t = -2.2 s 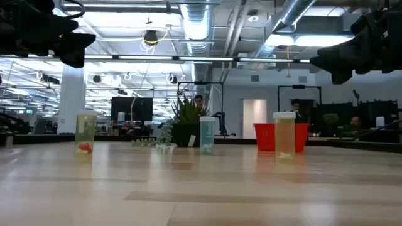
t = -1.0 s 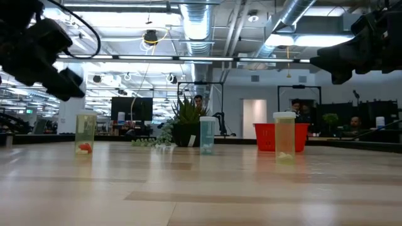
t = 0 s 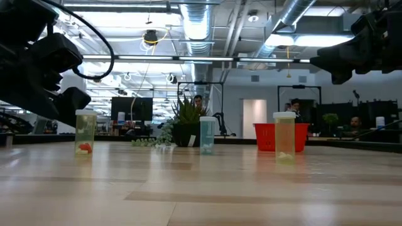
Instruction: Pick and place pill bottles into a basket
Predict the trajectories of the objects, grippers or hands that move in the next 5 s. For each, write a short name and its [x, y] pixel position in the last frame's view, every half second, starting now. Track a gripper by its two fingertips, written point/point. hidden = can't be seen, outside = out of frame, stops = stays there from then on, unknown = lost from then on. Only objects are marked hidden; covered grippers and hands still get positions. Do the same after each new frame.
yellow bottle with red and white pills: [85, 132] [94, 126] [103, 120] [112, 114] [174, 67] [234, 63] [257, 92] [259, 101] [267, 120] [265, 124] [265, 124]
robot's left gripper: [85, 126]/[61, 118] [103, 128]/[82, 124] [108, 128]/[95, 126] [135, 103]/[129, 102] [186, 53]/[186, 52] [247, 54]/[249, 53] [269, 83]/[273, 82] [268, 93]/[272, 93] [274, 111]/[278, 111] stops

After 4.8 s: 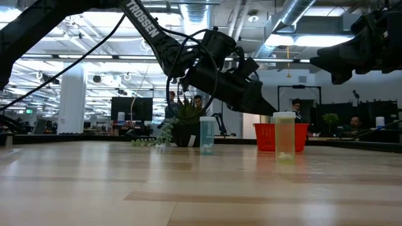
blue pill bottle: [207, 136] [207, 136] [207, 136] [207, 136] [207, 136] [208, 136] [208, 136] [209, 135] [211, 133] [212, 131] [229, 102]
robot's left gripper: [275, 113]/[279, 113] [275, 108]/[282, 108] [271, 80]/[274, 75] [231, 61]/[230, 57] [202, 89]/[198, 86] [204, 120]/[201, 120] [209, 121]/[207, 120] [215, 118]/[213, 117] [213, 120]/[212, 118] [214, 118]/[214, 117] [240, 80]/[242, 78]

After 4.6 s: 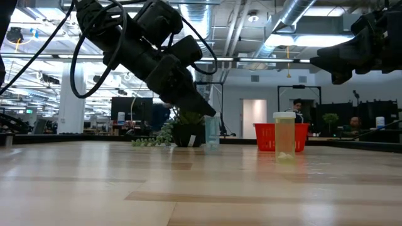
blue pill bottle: [212, 131] [234, 94] [250, 78] [261, 92] [267, 92] [267, 90] [267, 90] [266, 91] [265, 90] [267, 86] [268, 87]
robot's left gripper: [217, 114]/[217, 113] [244, 72]/[246, 70] [242, 63]/[245, 61] [255, 88]/[258, 87] [266, 80]/[268, 78] [265, 80]/[268, 78] [266, 80]/[269, 77] [265, 81]/[268, 79] [266, 80]/[269, 78] [266, 78]/[269, 76] [269, 76]/[272, 74]
robot's right gripper: [317, 55]/[310, 62] [317, 55]/[310, 62] [317, 55]/[310, 62] [317, 55]/[310, 62] [317, 55]/[310, 62] [317, 54]/[310, 62] [316, 46]/[310, 58] [304, 84]/[303, 89] [285, 88]/[286, 90] [270, 89]/[271, 89] [264, 88]/[266, 89]

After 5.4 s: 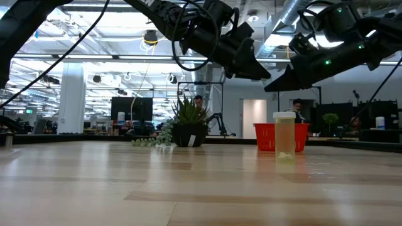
blue pill bottle: [269, 88] [274, 97] [273, 102] [263, 117] [268, 118] hidden hidden hidden hidden hidden hidden
robot's left gripper: [266, 79]/[269, 78] [260, 79]/[264, 79] [261, 74]/[264, 73] [261, 76]/[265, 75] [261, 76]/[265, 75] [262, 75]/[265, 74] [261, 81]/[264, 80] [262, 77]/[265, 75] [264, 67]/[267, 64] [267, 65]/[270, 62] [268, 56]/[270, 52]
robot's right gripper: [265, 89]/[266, 89] [269, 97]/[270, 97] [267, 103]/[269, 103] [259, 119]/[261, 119] [262, 118]/[265, 119] [260, 113]/[265, 116] [260, 96]/[262, 99] [282, 84]/[282, 88] [308, 67]/[305, 72] [332, 42]/[323, 50] [371, 19]/[348, 31]

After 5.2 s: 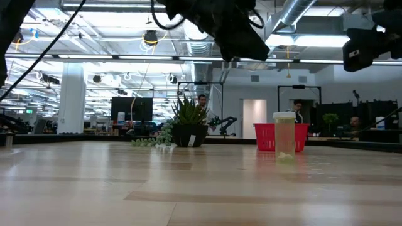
yellow bottle with white pills: [285, 137] [285, 137] [285, 137] [285, 138] [286, 138] [287, 138] [287, 138] [287, 101] [271, 98] [263, 111] [261, 124]
robot's left gripper: [267, 57]/[268, 52] [259, 55]/[258, 47] [267, 86]/[267, 73] [273, 98]/[275, 92] [281, 109]/[282, 104] [299, 121]/[300, 116] [297, 122]/[298, 120] [292, 87]/[296, 86] [268, 82]/[272, 81] [268, 104]/[272, 103] [263, 115]/[267, 114]
robot's right gripper: [373, 19]/[349, 32] [371, 27]/[348, 38] [358, 33]/[340, 43] [354, 35]/[336, 45] [354, 35]/[336, 44] [353, 34]/[336, 44] [353, 34]/[336, 44] [353, 34]/[337, 44] [353, 35]/[336, 44] stops

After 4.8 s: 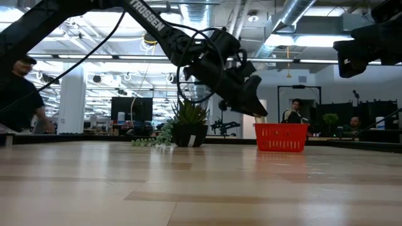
robot's left gripper: [262, 115]/[267, 114] [262, 115]/[267, 114] [263, 115]/[268, 114] [263, 113]/[270, 111] [276, 100]/[283, 95] [280, 37]/[284, 30] outside outside [71, 4]/outside outside outside

